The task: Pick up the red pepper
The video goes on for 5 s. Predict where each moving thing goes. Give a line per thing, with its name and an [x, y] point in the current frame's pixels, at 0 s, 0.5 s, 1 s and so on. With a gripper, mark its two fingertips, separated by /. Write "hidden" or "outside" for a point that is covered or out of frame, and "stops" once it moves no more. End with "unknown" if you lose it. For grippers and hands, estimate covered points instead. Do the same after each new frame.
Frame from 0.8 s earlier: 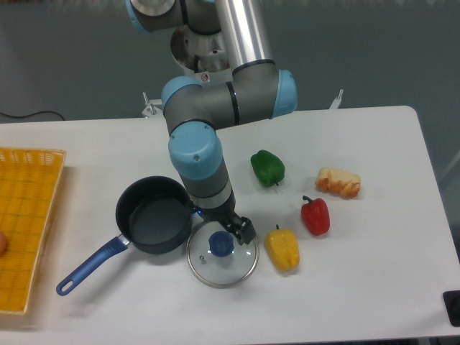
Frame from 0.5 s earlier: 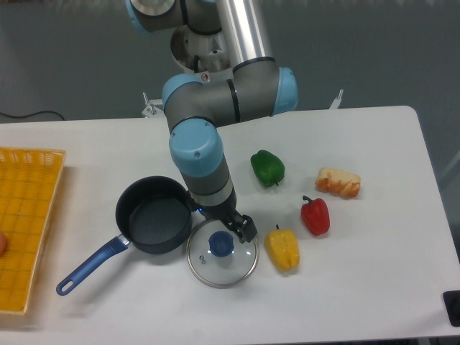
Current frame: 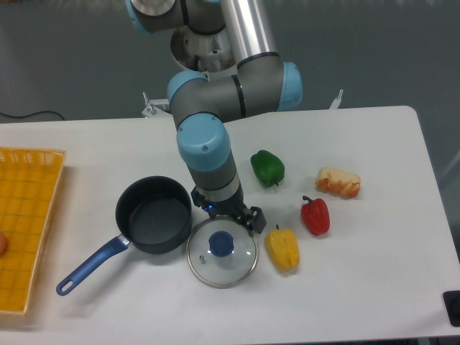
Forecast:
gripper: [252, 233]/[216, 218] [291, 220]/[252, 211] [328, 205]/[288, 205] [340, 213]/[302, 216] [349, 218]/[310, 221] [347, 219]/[309, 221] [341, 221]/[304, 223] [338, 220]/[303, 222] [328, 223]/[311, 224] [333, 223]/[316, 224] [321, 218]/[303, 216]

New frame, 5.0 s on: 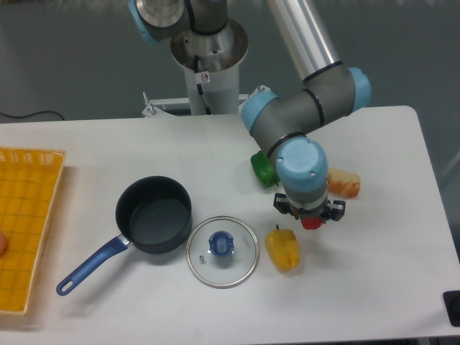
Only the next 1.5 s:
red pepper: [311, 212] [295, 199] [272, 196] [254, 193]
gripper: [321, 218]/[303, 216] [304, 207]/[287, 201] [267, 205]/[251, 195] [253, 203]/[238, 192]

